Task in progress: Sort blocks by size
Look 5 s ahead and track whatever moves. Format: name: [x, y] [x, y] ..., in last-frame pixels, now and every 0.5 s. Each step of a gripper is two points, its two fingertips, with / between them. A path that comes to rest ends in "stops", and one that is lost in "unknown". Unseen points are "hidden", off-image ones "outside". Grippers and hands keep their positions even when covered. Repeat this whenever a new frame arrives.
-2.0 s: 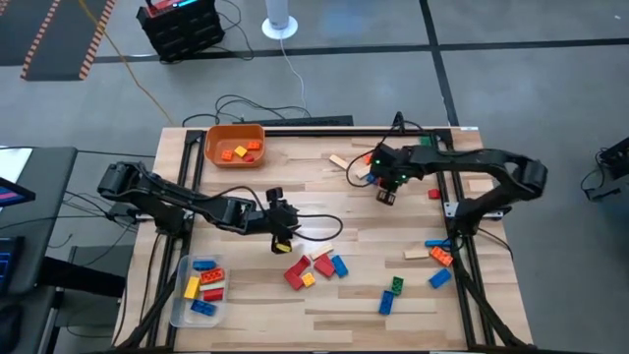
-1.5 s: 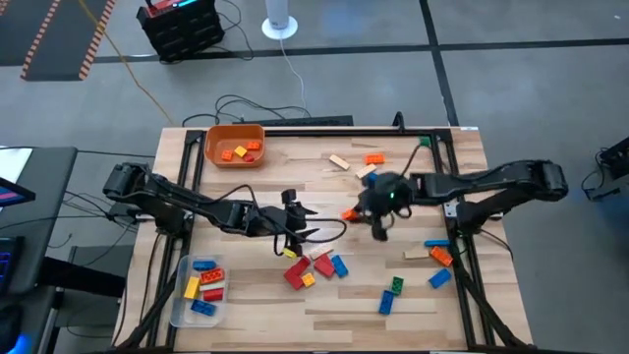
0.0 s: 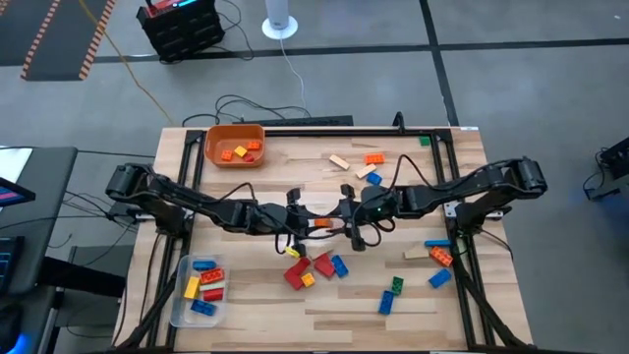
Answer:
long orange brick: [322, 222] hidden [198, 295] stops
small yellow brick: [308, 279] [308, 279] [308, 279] [308, 279] hidden hidden hidden hidden hidden [308, 214] [304, 203]
robot's left gripper: [325, 218]/[326, 224] [240, 265]/[242, 271] [198, 287]/[203, 296] [227, 279]/[233, 291] [247, 243]/[252, 255] [241, 225]/[247, 237] [240, 221]/[246, 233] [241, 221]/[246, 233] [270, 215]/[274, 229] [293, 203]/[295, 215] [300, 191]/[304, 202]
robot's right gripper: [326, 232]/[324, 218] [351, 226]/[351, 209] [362, 231]/[362, 214] [351, 273]/[347, 255] [323, 288]/[315, 271] [312, 287]/[305, 271] [311, 291]/[303, 276] [315, 283]/[309, 271] [314, 257]/[309, 243] [302, 222]/[300, 209] [299, 208]/[297, 196]

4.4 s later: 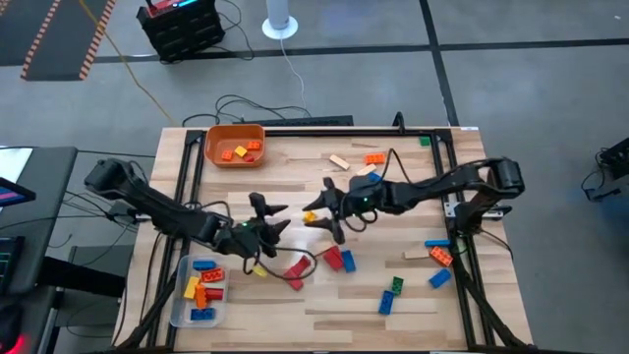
small yellow brick: [310, 216] [304, 204] [306, 201] [307, 203] [309, 205] [284, 181] hidden [234, 157] stops
robot's left gripper: [289, 206]/[291, 219] [300, 193]/[303, 203] [299, 188]/[302, 197] [311, 199]/[311, 207] [314, 203]/[314, 207] [295, 181]/[296, 186] [245, 143]/[248, 146] [234, 142]/[246, 153] [275, 155]/[284, 167] [295, 156]/[304, 170] [293, 157]/[302, 171]
robot's right gripper: [305, 225]/[303, 211] [298, 209]/[297, 196] [300, 205]/[299, 193] [301, 209]/[300, 197] [301, 212]/[300, 199] [329, 190]/[329, 175] [336, 215]/[336, 200] [341, 212]/[342, 197] [366, 178]/[372, 166] [371, 180]/[378, 168] [369, 182]/[374, 170]

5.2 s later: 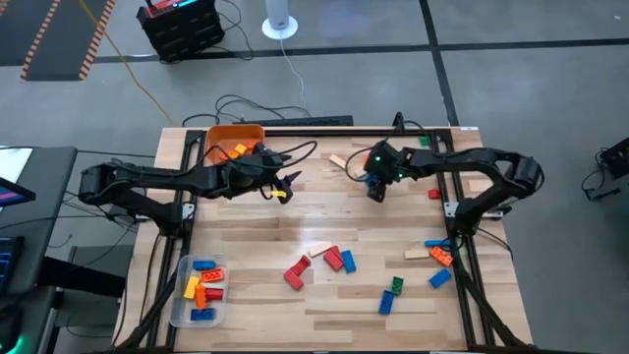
medium blue brick: [371, 180] [360, 192] [349, 203] [339, 214] [335, 221] [336, 224] [305, 253] hidden hidden hidden [217, 271]
robot's left gripper: [293, 157]/[302, 171] [293, 158]/[301, 172] [306, 182]/[307, 199] [335, 204]/[333, 219] [339, 215]/[335, 229] [339, 222]/[338, 228] [310, 247]/[308, 253] [236, 276]/[237, 282] [198, 277]/[203, 285] [213, 268]/[220, 281] [292, 244]/[298, 256]
robot's right gripper: [367, 185]/[373, 173] [367, 186]/[372, 177] [353, 194]/[354, 186] [336, 222]/[334, 214] [333, 226]/[330, 218] [332, 227]/[329, 215] [352, 211]/[353, 197] [345, 228]/[345, 215] [351, 237]/[351, 223] [357, 255]/[357, 239] [348, 251]/[347, 234]

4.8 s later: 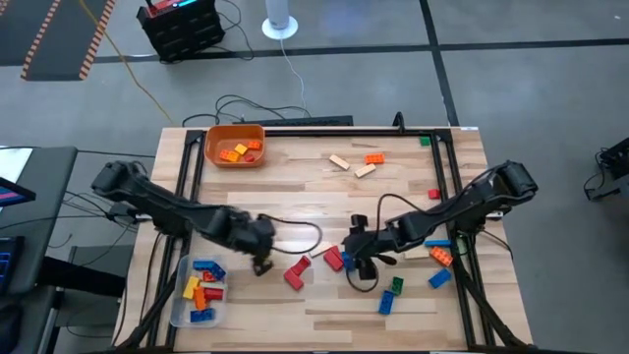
plain wooden block: [320, 250] [320, 250] hidden hidden hidden hidden hidden hidden hidden [192, 279] [191, 279]
robot's left gripper: [265, 241]/[271, 254] [313, 241]/[318, 254] [315, 238]/[319, 252] [315, 241]/[317, 253] [308, 232]/[309, 238] [265, 203]/[267, 209] [249, 192]/[252, 197] [219, 280]/[220, 286] [185, 279]/[190, 287] [212, 276]/[210, 286] [213, 267]/[209, 277]
robot's right gripper: [344, 260]/[342, 243] [357, 246]/[358, 229] [360, 248]/[362, 231] [358, 249]/[359, 231] [358, 248]/[359, 231] [353, 244]/[355, 227] [351, 238]/[353, 222] stops

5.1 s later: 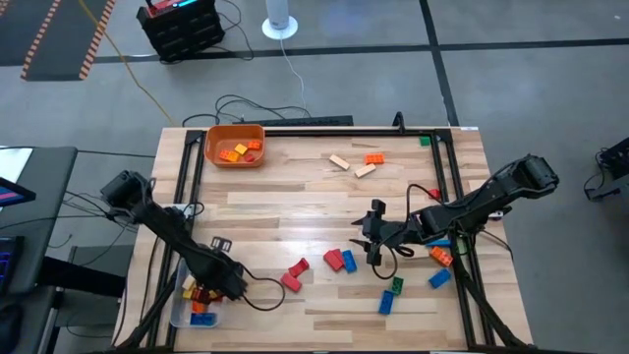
robot's left gripper: [213, 267]/[209, 277] [216, 274]/[215, 276] [214, 273]/[214, 273] [215, 273]/[215, 273] [203, 281]/[203, 281] [202, 281]/[202, 281] [197, 281]/[197, 281] [208, 257]/[208, 257] [225, 234]/[225, 234] [253, 220]/[253, 221] [276, 213]/[277, 223]
robot's right gripper: [350, 240]/[352, 224] [350, 240]/[352, 224] [350, 240]/[352, 224] [350, 240]/[352, 224] [350, 240]/[352, 224] [350, 240]/[352, 224] [350, 240]/[352, 224] [350, 240]/[352, 224] [350, 240]/[352, 224] [361, 258]/[360, 242] [397, 283]/[392, 266]

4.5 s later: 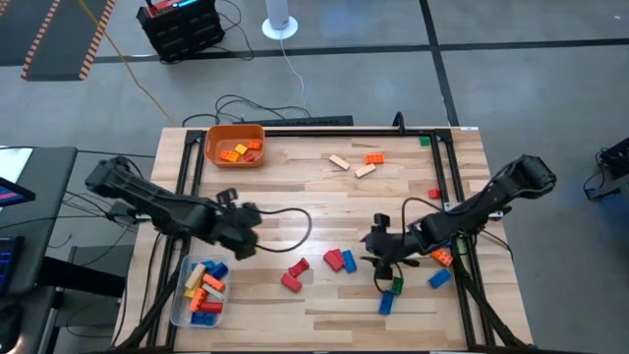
green brick: [397, 285] hidden hidden hidden hidden hidden hidden hidden [344, 234] [333, 235] [328, 238]
robot's left gripper: [253, 220]/[253, 221] [276, 213]/[277, 223] [276, 206]/[277, 216] [269, 206]/[271, 216] [266, 207]/[268, 217] [264, 207]/[266, 216] [271, 209]/[272, 219] [288, 219]/[287, 228] [306, 225]/[305, 234] [327, 231]/[324, 241] [330, 231]/[326, 240]
robot's right gripper: [361, 258]/[360, 242] [397, 283]/[392, 266] [408, 289]/[396, 274] [406, 287]/[390, 276] [404, 287]/[388, 278] [402, 282]/[394, 276] [397, 263]/[391, 254] [379, 268]/[369, 260] [349, 243]/[343, 235] [336, 243]/[330, 235] [331, 246]/[326, 238]

